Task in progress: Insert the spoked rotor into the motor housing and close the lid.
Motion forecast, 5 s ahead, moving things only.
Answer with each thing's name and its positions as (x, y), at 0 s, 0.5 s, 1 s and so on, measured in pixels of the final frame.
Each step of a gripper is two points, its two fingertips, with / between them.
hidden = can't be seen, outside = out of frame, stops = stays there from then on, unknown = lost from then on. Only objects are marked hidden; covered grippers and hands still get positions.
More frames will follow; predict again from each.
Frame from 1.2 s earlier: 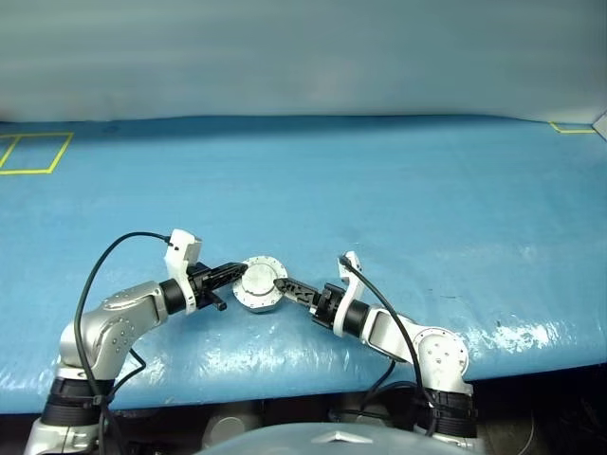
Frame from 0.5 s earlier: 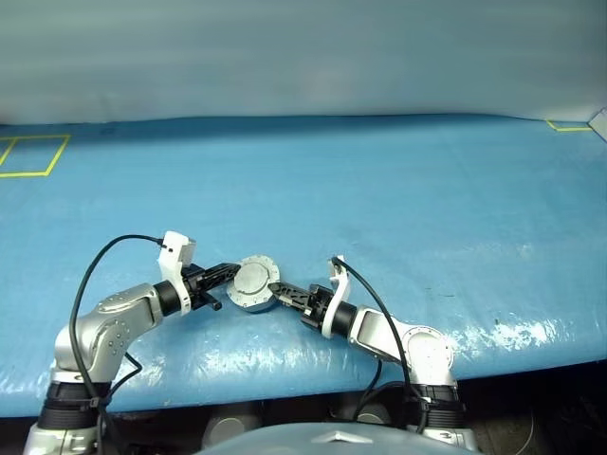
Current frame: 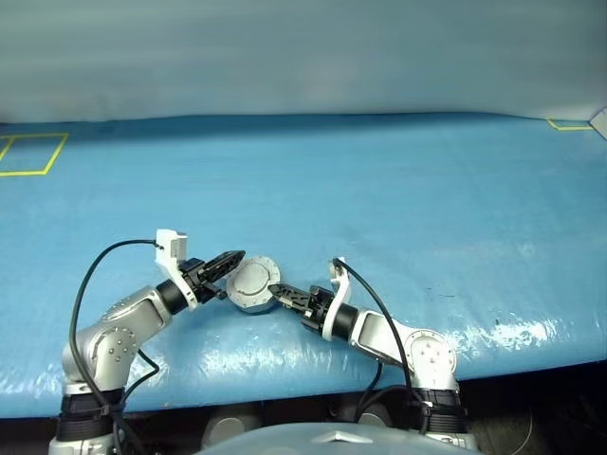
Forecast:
round silver motor housing: (253, 283) (265, 259) (260, 229) (237, 252) (237, 257) (224, 234) (213, 193) (219, 183) (217, 190) stops
left gripper: (245, 252)/(237, 271) (229, 251)/(227, 269) (233, 240)/(240, 263) (233, 237)/(242, 267) (238, 242)/(243, 268) (226, 219)/(230, 242) (217, 179)/(220, 198) (223, 169)/(223, 190) (209, 207)/(219, 220) (189, 265)/(223, 265) (179, 253)/(221, 259)
right gripper: (267, 287)/(272, 298) (280, 259)/(284, 271) (277, 231)/(281, 244) (256, 253)/(261, 266) (260, 264)/(269, 272) (270, 276)/(295, 263) (278, 283)/(308, 258) (283, 287)/(315, 264) (288, 282)/(320, 262) (306, 262)/(340, 248) (331, 254)/(369, 242)

